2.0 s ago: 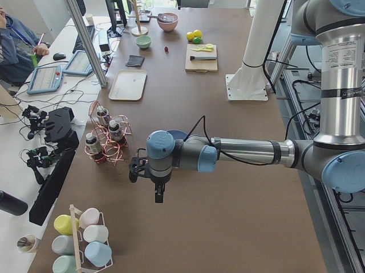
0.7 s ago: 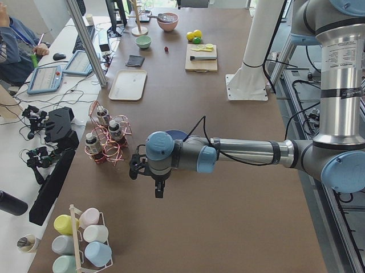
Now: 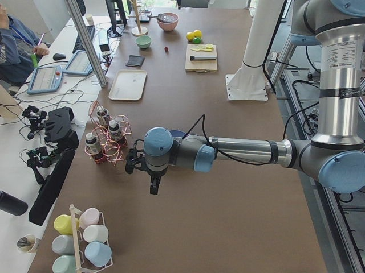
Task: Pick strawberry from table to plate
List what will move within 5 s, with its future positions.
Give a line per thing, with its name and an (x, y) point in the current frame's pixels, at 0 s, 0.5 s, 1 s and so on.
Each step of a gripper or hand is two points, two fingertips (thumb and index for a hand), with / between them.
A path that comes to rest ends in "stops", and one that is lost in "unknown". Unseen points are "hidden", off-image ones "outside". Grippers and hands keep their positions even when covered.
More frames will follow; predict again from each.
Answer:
blue plate: (173, 147) (173, 147) (173, 147) (173, 147) (173, 147) (173, 147) (173, 143) (172, 136) (170, 120) (169, 97) (168, 81)
robot's left gripper: (154, 190)/(158, 169) (151, 185)/(156, 165) (145, 170)/(153, 151) (150, 168)/(157, 151) (160, 175)/(165, 160) (164, 172)/(170, 158) (168, 166)/(170, 161) (167, 158)/(168, 157) (156, 128)/(156, 127) (158, 102)/(158, 102) (165, 91)/(165, 90)

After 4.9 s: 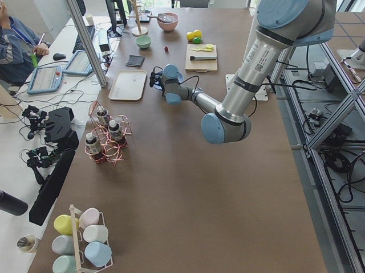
human hand on the left: (2, 8)/(1, 2) (3, 12)/(4, 7) (4, 17)/(6, 13) (11, 27)/(14, 23) (21, 39)/(23, 34) (31, 51)/(33, 46) (36, 55)/(39, 53) (39, 57)/(45, 59) stops
robot's left gripper: (163, 93)/(163, 92) (166, 91)/(166, 90) (166, 94)/(166, 94) (166, 97)/(167, 94) (156, 107)/(160, 94) (140, 131)/(148, 118) (133, 151)/(144, 136) (145, 163)/(154, 146) (148, 166)/(157, 148) stops
robot's right gripper: (173, 8)/(173, 3) (173, 8)/(173, 3) (173, 9)/(172, 3) (172, 9)/(172, 4) (168, 14)/(168, 9) (165, 24)/(166, 18) (162, 34)/(165, 29) (162, 44)/(164, 39) (164, 49)/(166, 44) (164, 51)/(165, 46) (165, 52)/(166, 49)

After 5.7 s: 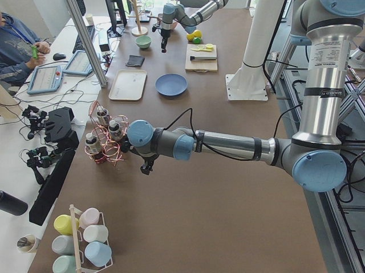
robot's left gripper: (151, 170)/(159, 152) (157, 176)/(165, 158) (159, 188)/(166, 169) (163, 198)/(168, 178) (171, 202)/(175, 181) (175, 204)/(179, 183) (179, 207)/(182, 186) (181, 210)/(183, 189) (181, 210)/(183, 189) (180, 209)/(183, 187) (180, 207)/(183, 186)
robot's right gripper: (162, 52)/(163, 51) (159, 60)/(161, 58) (162, 69)/(164, 67) (167, 80)/(168, 77) (169, 86)/(171, 83) (171, 87)/(172, 84) (168, 85)/(171, 79) (160, 67)/(164, 61) (161, 38)/(162, 31) (169, 20)/(168, 13) (177, 9)/(176, 3)

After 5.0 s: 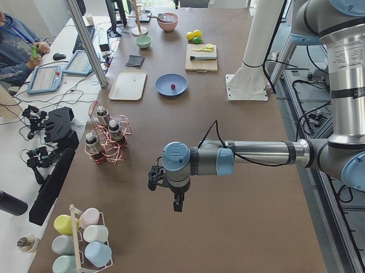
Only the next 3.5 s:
robot's left gripper: (180, 207)/(183, 186) (180, 208)/(183, 187) (180, 210)/(182, 189) (183, 215)/(184, 193) stops
robot's right gripper: (177, 9)/(176, 3) (182, 6)/(180, 1) (181, 3)/outside (182, 3)/outside (183, 3)/outside stops

